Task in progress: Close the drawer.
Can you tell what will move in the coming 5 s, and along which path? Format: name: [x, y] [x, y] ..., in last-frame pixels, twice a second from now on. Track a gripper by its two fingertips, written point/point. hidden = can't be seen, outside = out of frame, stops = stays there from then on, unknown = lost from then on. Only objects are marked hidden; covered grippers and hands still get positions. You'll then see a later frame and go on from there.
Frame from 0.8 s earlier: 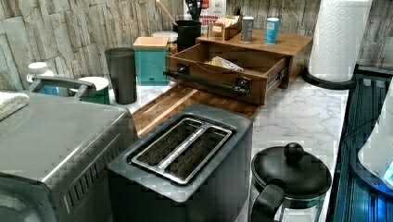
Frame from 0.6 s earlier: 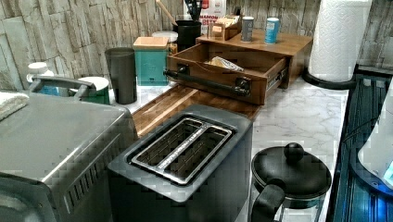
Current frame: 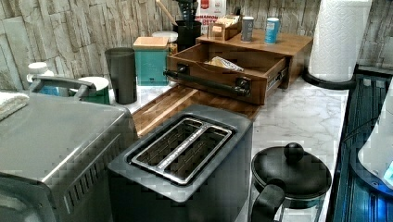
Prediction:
wooden drawer with black handle: [225, 73] [225, 73] [225, 73] [225, 73] [225, 73] [225, 73] [225, 73] [226, 71] [229, 70] [233, 67] [238, 65]
robot gripper: [190, 29]/[188, 27] [189, 52]/[186, 50] [185, 68]/[182, 66] [182, 84]/[179, 82] [187, 97]/[184, 95] [194, 106]/[191, 104] [203, 105]/[200, 104] [211, 97]/[209, 95] [211, 91]/[208, 90] [218, 86]/[216, 85] [226, 80]/[224, 79]

